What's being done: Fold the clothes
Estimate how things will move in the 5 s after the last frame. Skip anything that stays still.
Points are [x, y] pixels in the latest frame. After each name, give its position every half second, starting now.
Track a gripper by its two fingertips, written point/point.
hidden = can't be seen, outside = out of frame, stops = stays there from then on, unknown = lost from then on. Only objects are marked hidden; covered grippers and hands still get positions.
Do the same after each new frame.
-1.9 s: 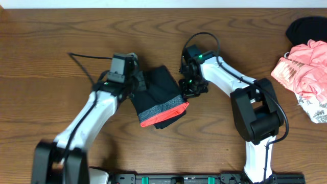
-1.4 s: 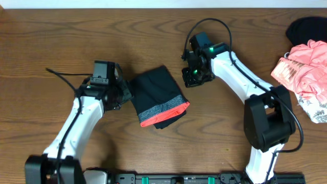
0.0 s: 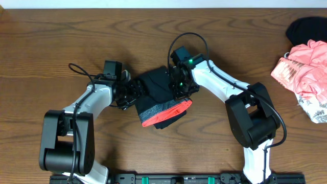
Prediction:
black shorts with red waistband: [160, 96] [164, 97] [161, 96] [122, 77] [65, 60] [58, 70] [50, 81] [50, 84] [52, 87] stops
robot's left gripper: [139, 96]/[151, 89] [159, 94]/[169, 90] [159, 92]/[160, 91] [119, 69]/[120, 68] [58, 50]/[60, 49] [35, 60]/[36, 58] [34, 85]/[35, 83] [53, 92]/[55, 77] [68, 92]/[66, 75] [53, 81]/[52, 60] [47, 81]/[48, 73]
robot's right gripper: [176, 99]/[176, 99] [176, 98]/[176, 98] [176, 98]/[176, 98] [188, 74]/[188, 74] [193, 77]/[193, 77] [194, 78]/[194, 78] [196, 79]/[196, 79] stops

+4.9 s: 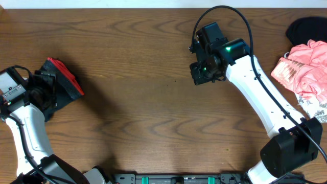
black shorts with red waistband: [54, 88] [54, 88] [51, 83] [46, 76] [44, 76] [43, 79] [41, 82] [40, 85] [40, 85] [40, 85] [39, 89]
robot's left gripper: [52, 84]/[54, 66] [40, 84]/[40, 84] [37, 83]/[37, 83] [34, 71]/[34, 71] [40, 29]/[40, 29] [54, 40]/[55, 40] [67, 58]/[68, 58] [77, 79]/[78, 79] [82, 84]/[82, 84] [54, 47]/[54, 47] [64, 61]/[64, 60]

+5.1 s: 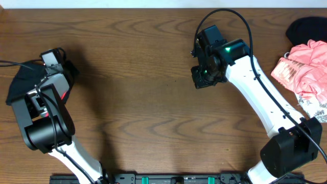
black shorts with red waistband: [38, 89] [36, 95] [39, 99] [41, 101] [42, 100] [41, 95] [50, 84] [56, 78] stops
robot's left gripper: [65, 66]/[66, 66] [69, 86]/[69, 85] [69, 103]/[69, 103] [53, 72]/[53, 71] [43, 84]/[43, 84] [48, 89]/[48, 88] [63, 70]/[63, 70] [64, 70]/[76, 64] [66, 67]/[84, 59] [98, 68]/[120, 64] [131, 74]/[152, 79]
robot's right gripper: [200, 82]/[200, 82] [200, 82]/[200, 82] [199, 81]/[199, 81] [199, 81]/[199, 81] [200, 83]/[200, 83] [200, 83]/[200, 83] [199, 83]/[199, 83] [194, 84]/[204, 82] [184, 84]/[208, 79] [223, 72]/[250, 75] [288, 71]/[311, 88]

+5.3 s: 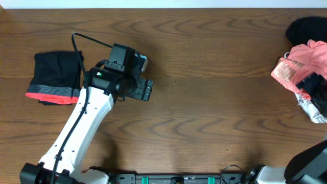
pink shirt: [305, 70] [305, 70] [305, 70] [305, 70] [305, 70] [304, 71] [302, 75] [300, 79] [299, 80] stops
robot's left gripper: [135, 77]/[156, 85] [134, 70]/[155, 79] [134, 70]/[155, 79] [134, 70]/[155, 79] [134, 70]/[155, 79] [134, 69]/[155, 78] [132, 65]/[153, 74] [124, 68]/[146, 75] [93, 69]/[117, 65] [86, 73]/[110, 64] [83, 70]/[107, 61]
robot's right gripper: [304, 89]/[321, 109] [319, 98]/outside [325, 93]/outside [325, 95]/outside [320, 98]/[326, 108] [319, 96]/[319, 96] outside outside [310, 86]/[326, 106] [269, 71]/[294, 81] [253, 74]/[279, 78]

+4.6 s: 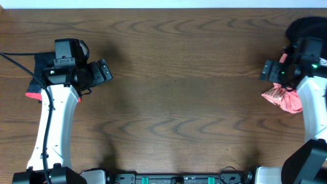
robot's left gripper: [86, 73]/[110, 64] [83, 71]/[107, 61] [87, 84]/[111, 75] [84, 89]/[109, 81] [85, 89]/[110, 81] [85, 89]/[110, 81] [85, 89]/[110, 81] [85, 89]/[110, 81] [85, 89]/[110, 81] [85, 89]/[110, 81] [83, 92]/[108, 84]
robot's right gripper: [263, 72]/[289, 79] [251, 76]/[278, 80] [233, 85]/[257, 87] [228, 95]/[255, 97] [228, 97]/[255, 99] [231, 84]/[260, 80] [238, 99]/[267, 96] [241, 103]/[270, 101] stops

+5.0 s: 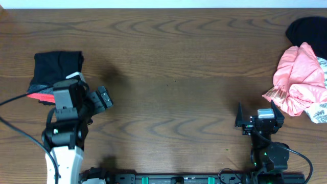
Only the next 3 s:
robot's left gripper: [83, 92]/[108, 84] [80, 93]/[107, 89] [76, 94]/[106, 92] [79, 98]/[109, 97] [83, 101]/[111, 100] stops

